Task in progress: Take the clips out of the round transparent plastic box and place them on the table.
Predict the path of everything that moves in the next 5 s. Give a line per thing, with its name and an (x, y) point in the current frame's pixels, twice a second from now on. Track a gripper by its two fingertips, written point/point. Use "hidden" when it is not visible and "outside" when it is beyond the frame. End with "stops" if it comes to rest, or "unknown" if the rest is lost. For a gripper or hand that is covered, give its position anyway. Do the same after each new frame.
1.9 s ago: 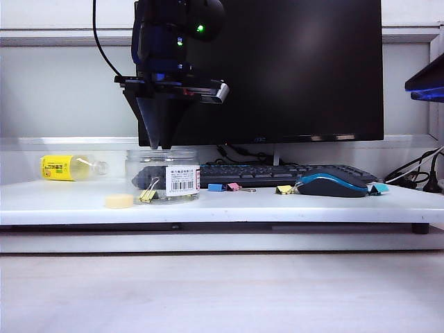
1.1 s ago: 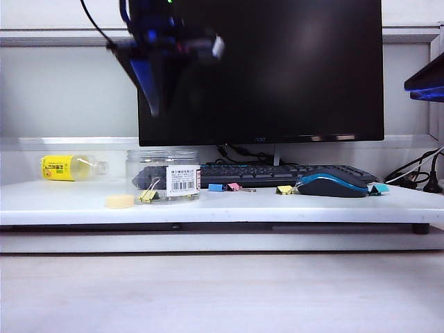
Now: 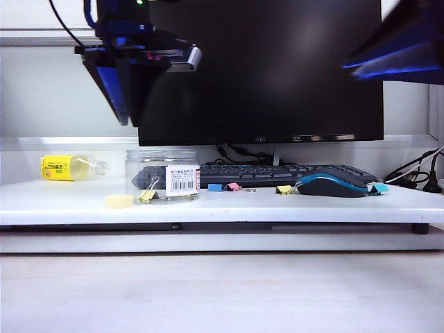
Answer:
cream bottle cap: (119, 201) (119, 201) (119, 201) (119, 201) (119, 201) (118, 201) (116, 202) (115, 202) (103, 241) (86, 290) (90, 302)
robot's left gripper: (123, 125)/(136, 127) (150, 123)/(162, 123) (156, 140)/(165, 142) (156, 150)/(164, 152) (156, 163)/(168, 164) (152, 172)/(164, 173) (150, 174)/(162, 175) (147, 173)/(166, 176) (154, 192)/(174, 195) (166, 197)/(184, 200) (178, 200)/(186, 202)
robot's right gripper: (343, 62)/(350, 73) (302, 64)/(310, 75) stops

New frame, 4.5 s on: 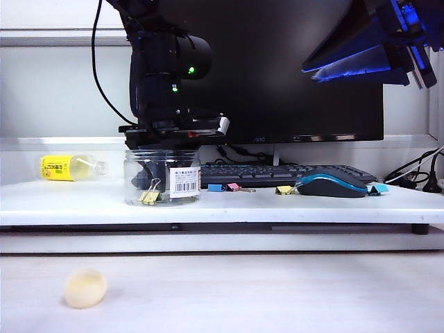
round transparent plastic box: (162, 178) (167, 177) (171, 176) stops
cream bottle cap: (85, 289) (89, 302) (98, 308) stops
yellow binder clip: (150, 194) (155, 194) (159, 193) stops
yellow binder clip: hidden hidden hidden hidden (189, 149) (214, 109) (241, 120) (261, 151) (285, 187) (291, 194) (291, 194)
robot's left gripper: (166, 196)/(184, 200) (178, 200)/(186, 202) (185, 200)/(187, 200) (183, 189)/(185, 190) (178, 156)/(180, 156) (201, 107)/(203, 106) (242, 104)/(244, 104) (256, 164)/(258, 164) (263, 171)/(273, 170) (243, 112)/(254, 111) (157, 99)/(166, 98)
robot's right gripper: (303, 65)/(311, 76) (303, 66)/(311, 77) (303, 66)/(311, 77) (303, 66)/(311, 77) (303, 66)/(311, 77) (309, 70)/(317, 79) (336, 76)/(345, 84) (346, 52)/(354, 61) (338, 46)/(346, 56) stops

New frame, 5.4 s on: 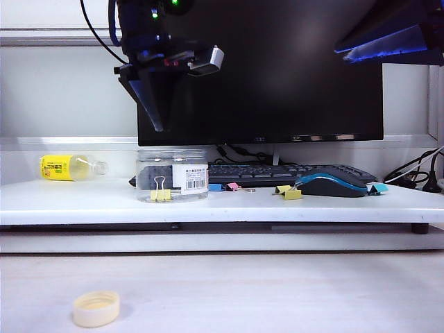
round transparent plastic box: (172, 176) (172, 176) (169, 176) (169, 176) (169, 176) (169, 176) (167, 176) (164, 176) (160, 176) (153, 176) (147, 176)
yellow binder clip: (161, 192) (161, 192) (158, 192) (158, 192) (158, 192) (158, 192) (156, 192) (152, 192) (147, 192) (138, 193) (132, 193)
robot's left gripper: (160, 130)/(168, 130) (165, 159)/(172, 160) (154, 159)/(160, 158) (158, 158)/(163, 156) (160, 166)/(166, 163) (161, 170)/(166, 168) (157, 170)/(161, 168) (156, 175)/(161, 173) (152, 177)/(157, 175) (148, 178)/(155, 177) (140, 179)/(148, 179)
robot's right gripper: (336, 46)/(343, 57) (337, 49)/(344, 60) (337, 51)/(344, 61) (337, 51)/(344, 62) (337, 51)/(344, 62) (338, 57)/(346, 68) stops

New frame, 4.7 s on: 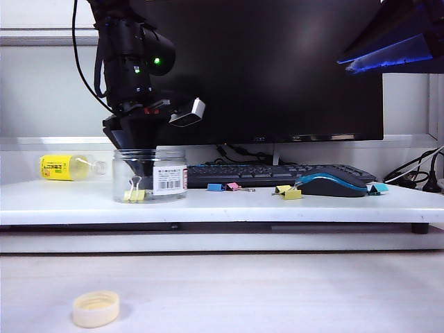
round transparent plastic box: (150, 176) (142, 176) (126, 176) (118, 175) (118, 175) (118, 175) (118, 175) (112, 177) (112, 177) (112, 177) (118, 176)
yellow binder clip: (135, 193) (128, 193) (116, 193) (109, 191) (108, 191) (108, 191) (108, 191) (99, 194) (101, 195) (101, 195) (108, 192)
robot's left gripper: (142, 179)/(150, 178) (135, 188)/(143, 188) (123, 199)/(130, 200) (119, 196)/(120, 196) (117, 176)/(126, 178) (111, 176)/(124, 179) (110, 177)/(124, 179) (98, 195)/(112, 198) (105, 205)/(111, 206) (106, 206)/(108, 207) (120, 169)/(122, 170)

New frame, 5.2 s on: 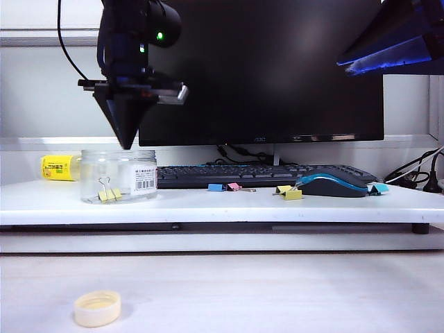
round transparent plastic box: (119, 176) (119, 176) (119, 177) (119, 177) (118, 177) (116, 178) (114, 179) (113, 178) (123, 176) (128, 176) (128, 176)
yellow binder clip: (109, 192) (109, 192) (105, 194) (104, 194) (102, 194) (98, 196) (94, 197) (92, 197) (104, 193) (111, 192) (111, 192)
robot's left gripper: (125, 151)/(128, 151) (138, 152)/(143, 152) (100, 185)/(112, 189) (105, 187)/(118, 189) (106, 187)/(118, 190) (100, 204)/(112, 206) (102, 212)/(105, 213) (96, 209)/(98, 210) (123, 184)/(125, 185) (134, 141)/(136, 141) (115, 174)/(121, 175)
robot's right gripper: (338, 58)/(346, 69) (338, 57)/(346, 68) (337, 54)/(345, 65) (337, 54)/(345, 65) (337, 54)/(345, 65) (337, 54)/(345, 65) (339, 56)/(346, 67) (340, 59)/(347, 69) (340, 63)/(348, 72) (338, 69)/(346, 78) (338, 67)/(346, 77)

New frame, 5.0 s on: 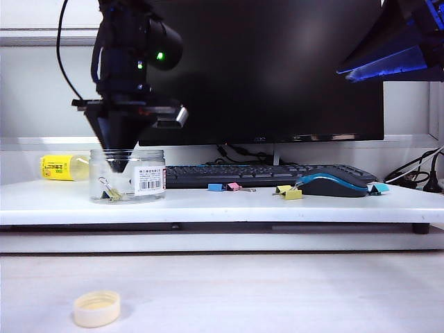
round transparent plastic box: (128, 176) (128, 176) (128, 176) (127, 176) (125, 176) (124, 176) (113, 177) (94, 179) (89, 179) (110, 177) (126, 176)
yellow binder clip: (111, 192) (111, 192) (111, 192) (110, 192) (107, 192) (107, 192) (94, 194) (73, 196) (65, 197) (89, 195) (107, 193)
robot's left gripper: (117, 173)/(122, 174) (106, 173)/(122, 176) (106, 173)/(121, 176) (107, 173)/(123, 176) (104, 174)/(120, 177) (101, 171)/(117, 174) (102, 173)/(117, 176) (78, 194)/(85, 197) (84, 195)/(86, 196) (126, 197)/(128, 197) (142, 152)/(144, 153)

